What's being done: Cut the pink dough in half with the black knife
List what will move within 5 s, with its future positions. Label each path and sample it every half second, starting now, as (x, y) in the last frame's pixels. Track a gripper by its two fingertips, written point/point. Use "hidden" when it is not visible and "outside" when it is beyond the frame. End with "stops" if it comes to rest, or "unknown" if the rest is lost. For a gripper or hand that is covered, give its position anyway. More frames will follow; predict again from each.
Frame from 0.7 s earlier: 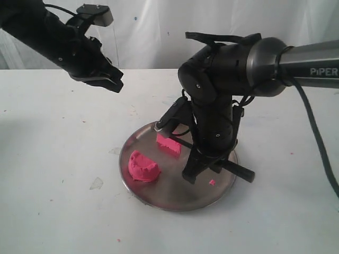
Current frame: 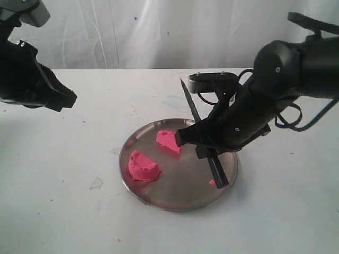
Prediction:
black knife: (202, 134) (208, 130) (213, 126) (214, 149) (208, 148) (207, 155) (206, 159) (201, 163) (197, 167) (194, 169) (194, 169)
robot's right gripper: (197, 155)/(205, 154) (192, 167)/(199, 169) (192, 143)/(199, 145) (198, 159)/(204, 162) (191, 161)/(197, 165) (191, 167)/(197, 171) (191, 170)/(196, 174) (193, 171)/(198, 175) (191, 169)/(200, 176) (197, 153)/(206, 160) (240, 136)/(246, 138)

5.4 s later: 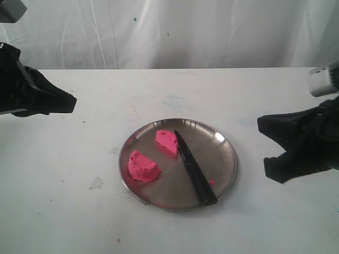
robot's left gripper: (72, 105)/(74, 106) (72, 105)/(74, 106) (72, 105)/(74, 106) (72, 105)/(74, 106) (72, 105)/(74, 106) (72, 105)/(74, 106) (72, 105)/(74, 106) (68, 108)/(70, 108) outside outside outside
robot's right gripper: (261, 125)/(261, 125) (305, 121)/(305, 121) (309, 129)/(309, 129) (307, 125)/(307, 125) outside outside stops

